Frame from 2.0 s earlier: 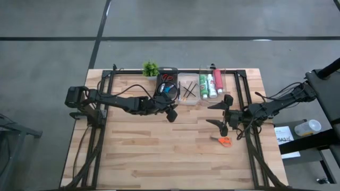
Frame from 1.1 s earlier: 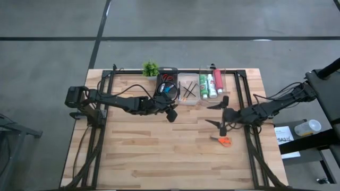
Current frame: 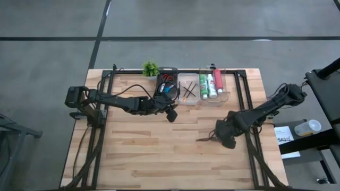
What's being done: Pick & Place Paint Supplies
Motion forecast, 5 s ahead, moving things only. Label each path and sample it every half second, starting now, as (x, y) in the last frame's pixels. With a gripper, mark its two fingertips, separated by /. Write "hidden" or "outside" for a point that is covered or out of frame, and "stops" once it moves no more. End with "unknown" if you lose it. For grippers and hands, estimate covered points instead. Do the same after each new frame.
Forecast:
orange-handled scissors: (223, 141) (223, 141) (223, 141) (222, 141) (220, 141) (209, 138) (194, 133) (179, 129) (170, 126) stops
robot's right gripper: (227, 137)/(230, 127) (224, 145)/(225, 135) (226, 144)/(227, 137) (224, 145)/(225, 139) (222, 143)/(223, 138) (209, 138)/(211, 133) (190, 132)/(191, 126) (173, 127)/(175, 122) (172, 127)/(174, 121) (176, 124)/(178, 119) (190, 123)/(191, 117)

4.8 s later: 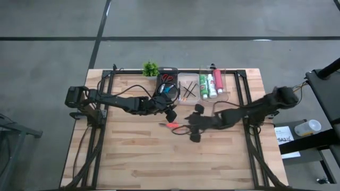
robot's left gripper: (174, 103)/(177, 106) (174, 103)/(177, 106) (174, 103)/(177, 106) (174, 103)/(177, 106) (174, 103)/(177, 106) (174, 102)/(177, 106) (176, 101)/(179, 104) (176, 115)/(177, 119) (173, 116)/(174, 120) (174, 121)/(175, 124) (174, 121)/(175, 125)
robot's right gripper: (183, 125)/(184, 119) (202, 116)/(204, 110) (212, 111)/(213, 105) stops

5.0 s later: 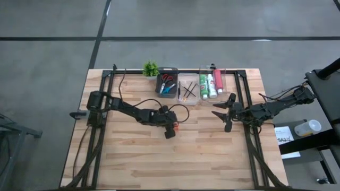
orange-handled scissors: (170, 126) (170, 126) (171, 125) (171, 123) (170, 105) (169, 92) (166, 81) (166, 79) (170, 84) stops
robot's left gripper: (174, 121)/(175, 125) (175, 123)/(175, 123) (175, 123)/(176, 123) (176, 121)/(176, 121) (176, 109)/(176, 110) (164, 77)/(165, 77) (164, 75)/(164, 75) (162, 78)/(162, 78) (160, 78)/(162, 78) (166, 80)/(169, 80) (182, 95)/(184, 98)

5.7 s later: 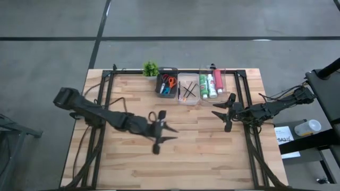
robot's left gripper: (179, 132)/(178, 137) (153, 132)/(151, 137) (137, 130)/(136, 135) (131, 136)/(129, 140) (128, 135)/(126, 139) (129, 132)/(128, 136) stops
robot's right gripper: (212, 111)/(213, 105) (212, 111)/(213, 105) (212, 111)/(213, 105) (212, 111)/(213, 105) (212, 111)/(213, 105) (212, 111)/(213, 105) (212, 111)/(213, 105) (212, 111)/(213, 105) (212, 123)/(211, 117) (216, 122)/(215, 116) (217, 120)/(216, 114)

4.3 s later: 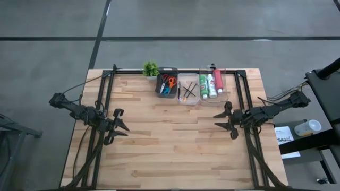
robot's right gripper: (214, 123)/(213, 117) (218, 120)/(217, 114) (217, 120)/(216, 114) (218, 126)/(217, 120) (217, 127)/(216, 121) (218, 133)/(215, 127) (220, 136)/(216, 131) (221, 138)/(217, 133) (224, 142)/(219, 137) stops

